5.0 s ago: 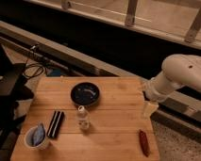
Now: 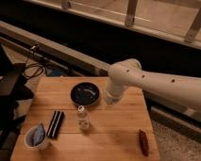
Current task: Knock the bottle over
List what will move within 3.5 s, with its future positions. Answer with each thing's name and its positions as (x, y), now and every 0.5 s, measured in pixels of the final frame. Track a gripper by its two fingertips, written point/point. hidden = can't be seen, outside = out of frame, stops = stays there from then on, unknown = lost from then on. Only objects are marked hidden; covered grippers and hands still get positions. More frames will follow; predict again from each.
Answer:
clear plastic bottle: (83, 119) (83, 119) (83, 119) (83, 119) (80, 119) (76, 119) (69, 119) (72, 136)
robot's right gripper: (100, 108)/(100, 106) (94, 105)/(93, 103) (90, 104)/(89, 103) (91, 109)/(90, 107) (89, 118)/(89, 117) (82, 119)/(82, 117) (67, 108)/(66, 107) (56, 108)/(55, 107)

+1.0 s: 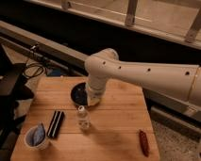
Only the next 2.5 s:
clear plastic bottle: (83, 119) (83, 119) (80, 119) (76, 119) (69, 119) (72, 136)
robot's right gripper: (90, 104)/(89, 103) (91, 109)/(90, 107) (89, 118)/(89, 117) (82, 119)/(82, 117) (67, 108)/(66, 107) (56, 108)/(55, 107)

